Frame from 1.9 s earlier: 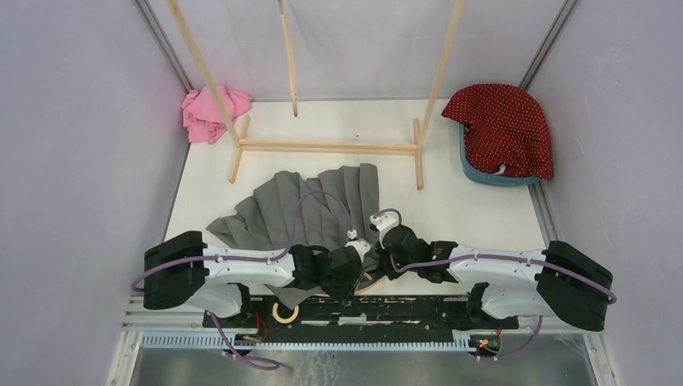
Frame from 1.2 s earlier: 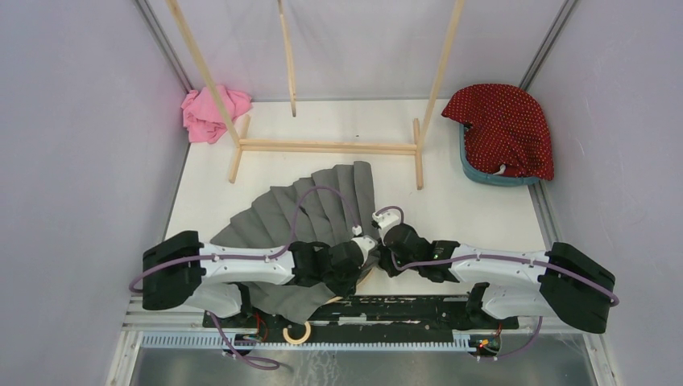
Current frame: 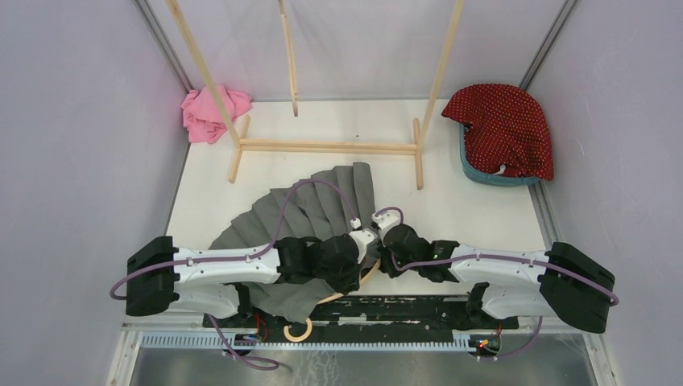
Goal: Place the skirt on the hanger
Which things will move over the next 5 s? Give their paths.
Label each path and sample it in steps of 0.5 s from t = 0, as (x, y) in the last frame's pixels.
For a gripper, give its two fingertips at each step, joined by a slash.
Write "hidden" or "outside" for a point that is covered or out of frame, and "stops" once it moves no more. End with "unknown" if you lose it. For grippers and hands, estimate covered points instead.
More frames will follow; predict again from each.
grey pleated skirt: (297, 241) (297, 243) (303, 241) (310, 242) (314, 242) (313, 243) (311, 246) (317, 247) stops
wooden hanger: (312, 296) (309, 296) (318, 283) (328, 281) (331, 283) (328, 284) (313, 295) (314, 297) (312, 293) stops
robot's left gripper: (357, 286)/(357, 286) (353, 288)/(353, 288) (354, 265)/(354, 265) (368, 247)/(369, 247) (366, 253)/(376, 259) (345, 262)/(355, 267) (315, 284)/(320, 284) (326, 282)/(330, 282) (328, 269)/(331, 270) (325, 257)/(327, 258) (322, 259)/(324, 259)
robot's right gripper: (381, 266)/(381, 266) (381, 263)/(381, 263) (378, 257)/(378, 257) (378, 250)/(378, 250) (381, 258)/(381, 258) (378, 269)/(378, 269) (366, 279)/(366, 279) (358, 282)/(358, 282) (358, 285)/(359, 283) (348, 289)/(352, 281) (344, 294)/(348, 283)

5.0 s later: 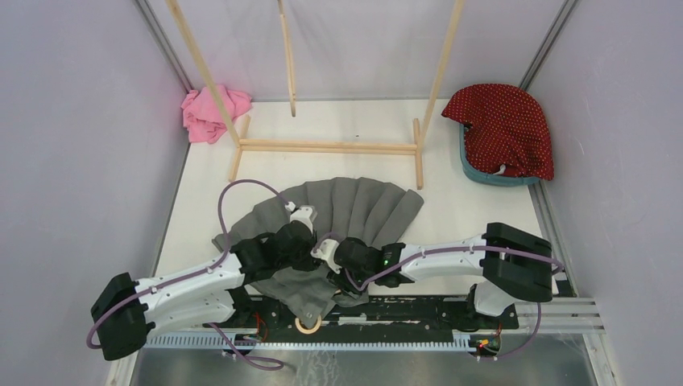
grey pleated skirt: (320, 243) (354, 234) (367, 236) (369, 237) (372, 237) (373, 237) (371, 235) (365, 233) (360, 232) (353, 244) (361, 235)
wooden hanger: (308, 293) (325, 278) (335, 272) (342, 271) (345, 272) (345, 270) (342, 270) (335, 269) (328, 265) (325, 275) (328, 244)
robot's left gripper: (320, 259)/(323, 260) (313, 254)/(316, 255) (300, 228)/(312, 227) (283, 246)/(311, 240) (291, 240)/(316, 230) (305, 227)/(305, 227) (293, 212)/(293, 212) (287, 202)/(287, 202) (282, 184)/(284, 183) (262, 156)/(273, 149) (259, 167)/(271, 160)
robot's right gripper: (344, 294)/(348, 283) (343, 289)/(343, 289) (358, 284)/(358, 284) (369, 284)/(369, 284) (369, 285)/(369, 285) (370, 284)/(370, 284) (370, 285)/(370, 285) (366, 289)/(366, 289) (363, 287)/(363, 287) (365, 288)/(365, 288) (369, 235)/(369, 235)

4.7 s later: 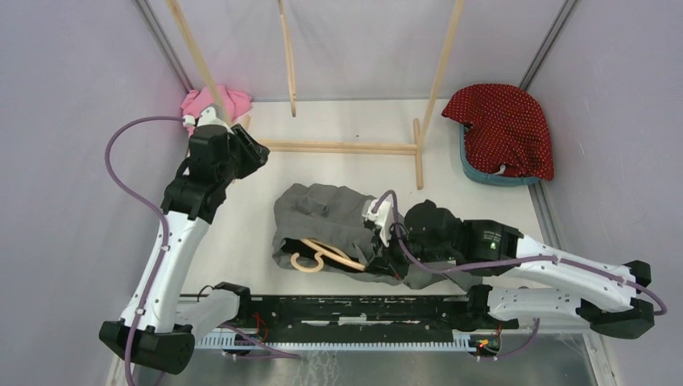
grey pleated skirt: (357, 239) (365, 232) (372, 225) (377, 220) (375, 222) (374, 223) (373, 222) (372, 217) (368, 213) (364, 211) (361, 211)
wooden hanger: (326, 253) (330, 236) (334, 220) (337, 209) (332, 219) (329, 229) (327, 233) (324, 239) (317, 237) (313, 228) (309, 218)
robot's left gripper: (255, 157)/(267, 150) (262, 174)/(274, 167) (266, 179)/(277, 174) (269, 188)/(280, 182) (270, 198)/(288, 189) (278, 215)/(295, 205) (277, 213)/(294, 202) (270, 224)/(286, 212) (283, 228)/(296, 215) (286, 234)/(298, 221) (296, 217)/(296, 217)
robot's right gripper: (365, 267)/(365, 267) (374, 215)/(374, 215) (380, 215)/(380, 215) (374, 228)/(374, 228) (368, 235)/(368, 235) (363, 250)/(363, 250) (361, 255)/(361, 255) (358, 255)/(358, 255) (347, 254)/(347, 254) (337, 245)/(337, 245) (331, 242)/(331, 242)

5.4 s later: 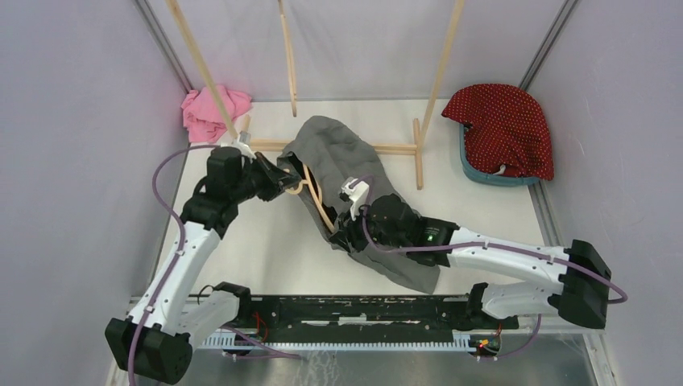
grey pleated skirt: (356, 202) (348, 183) (345, 184) (360, 230) (359, 243) (355, 247) stops
wooden hanger: (311, 189) (315, 174) (317, 173) (324, 208) (326, 219) stops
robot's left gripper: (298, 179)/(298, 179) (301, 148)/(301, 148) (304, 158)/(304, 158) (316, 199)/(316, 199) (323, 207)/(323, 207) (319, 213)/(319, 213) stops
robot's right gripper: (329, 239)/(335, 231) (352, 214)/(367, 197) (367, 158)/(385, 148) (374, 152)/(387, 149) (377, 169)/(388, 165) (374, 172)/(384, 169) (369, 178)/(374, 176) (374, 172)/(374, 172) (381, 165)/(385, 164) (359, 171)/(366, 164) (350, 175)/(357, 168)

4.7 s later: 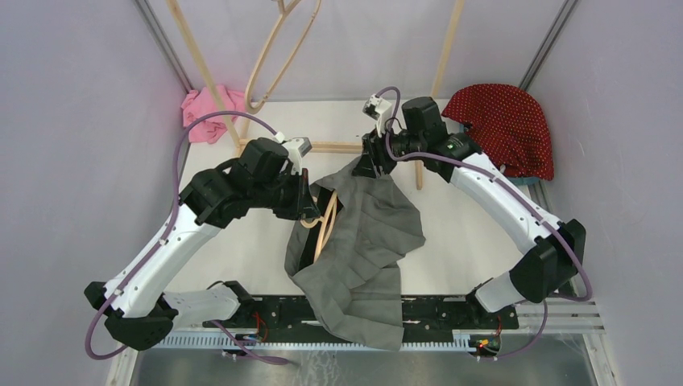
grey pleated skirt: (356, 251) (357, 251) (356, 250) (365, 223) (365, 212) (372, 209) (369, 201) (372, 201) (375, 203) (378, 204) (391, 169)
wooden hanger: (324, 222) (326, 222) (324, 220) (338, 194) (340, 184) (343, 179) (340, 172) (344, 171) (348, 171) (352, 171) (380, 107)
robot's left gripper: (319, 214)/(319, 214) (320, 214)/(320, 214) (319, 212)/(319, 212) (332, 186)/(332, 186) (338, 173)/(338, 173) (338, 170)/(338, 170) (335, 166)/(335, 166) (334, 165)/(334, 165) (332, 162)/(336, 160) (313, 146)/(330, 139) (284, 149)/(302, 144)
robot's right gripper: (352, 173)/(359, 165) (350, 171)/(358, 165) (351, 164)/(359, 158) (371, 156)/(384, 147) (368, 204)/(383, 191) (341, 198)/(360, 186) (337, 199)/(356, 189) (344, 197)/(352, 193) (351, 193)/(352, 193) (363, 198)/(364, 197) (389, 151)/(391, 150)

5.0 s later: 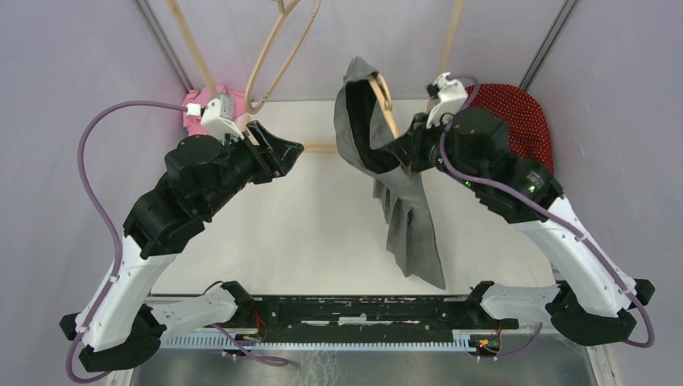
grey pleated skirt: (392, 166) (393, 123) (397, 92) (391, 88) (386, 78) (379, 74) (373, 69) (370, 66) (385, 79) (401, 89) (391, 75)
wooden hanger: (382, 102) (399, 54) (410, 25) (410, 16) (412, 9) (406, 7) (403, 5) (399, 3) (401, 8) stops
robot's left gripper: (284, 150)/(302, 145) (274, 173)/(303, 168) (276, 179)/(305, 174) (282, 181)/(311, 177) (285, 181)/(314, 177) (287, 181)/(317, 177) (290, 180)/(320, 177) (290, 179)/(321, 176) (289, 179)/(320, 176) (286, 181)/(316, 178) (280, 183)/(310, 180)
robot's right gripper: (391, 143)/(393, 142) (402, 92)/(403, 92) (408, 64)/(409, 64) (405, 54)/(406, 54) (405, 41)/(406, 41) (399, 43)/(399, 43) (396, 37)/(397, 37) (390, 35)/(391, 35) (392, 41)/(395, 42) (407, 51)/(417, 52) (424, 79)/(438, 79)

